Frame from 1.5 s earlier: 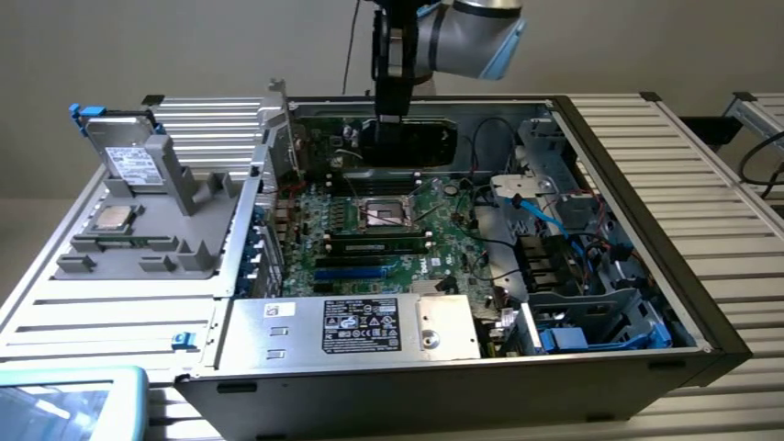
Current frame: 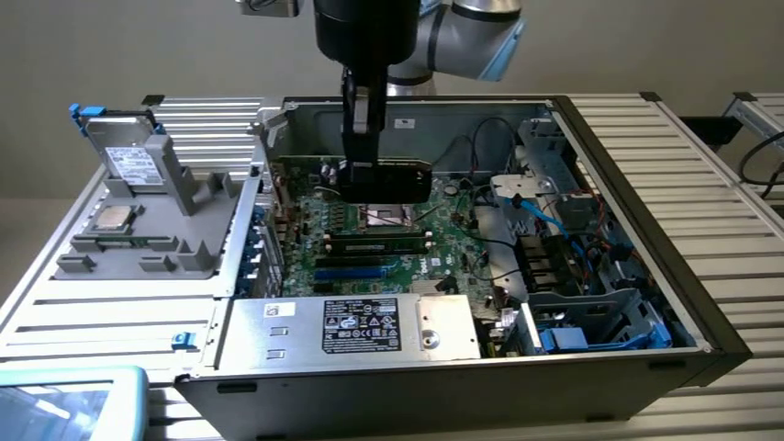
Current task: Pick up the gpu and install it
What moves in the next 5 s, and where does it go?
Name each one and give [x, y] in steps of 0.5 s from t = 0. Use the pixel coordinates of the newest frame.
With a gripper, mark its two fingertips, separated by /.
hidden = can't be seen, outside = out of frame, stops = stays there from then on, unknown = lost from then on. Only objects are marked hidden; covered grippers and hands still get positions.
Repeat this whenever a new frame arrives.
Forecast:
graphics card with black cooler: [347, 180] [346, 188] [346, 197] [346, 205] [345, 213] [345, 219] [344, 225] [343, 232] [342, 233] stops
gripper: [366, 165]/[365, 177] [364, 174]/[363, 186] [365, 182]/[363, 194] [364, 190]/[363, 202] [364, 198]/[362, 210] [362, 205]/[361, 218] [360, 211]/[359, 224] [360, 217]/[360, 229] [360, 217]/[360, 229] [360, 221]/[360, 232] [360, 226]/[360, 238]

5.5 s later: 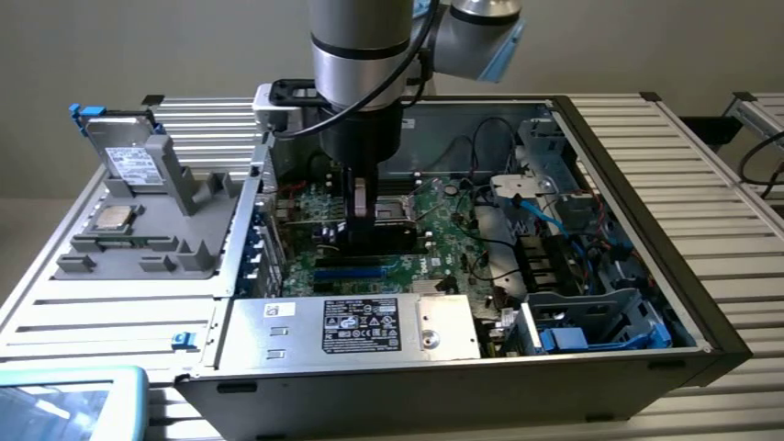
gripper: [360, 226]/[360, 238] [360, 230]/[360, 241] [360, 232]/[360, 243] [360, 235]/[360, 246] [359, 237]/[359, 248] [359, 236]/[359, 247] [355, 239]/[354, 250] stops

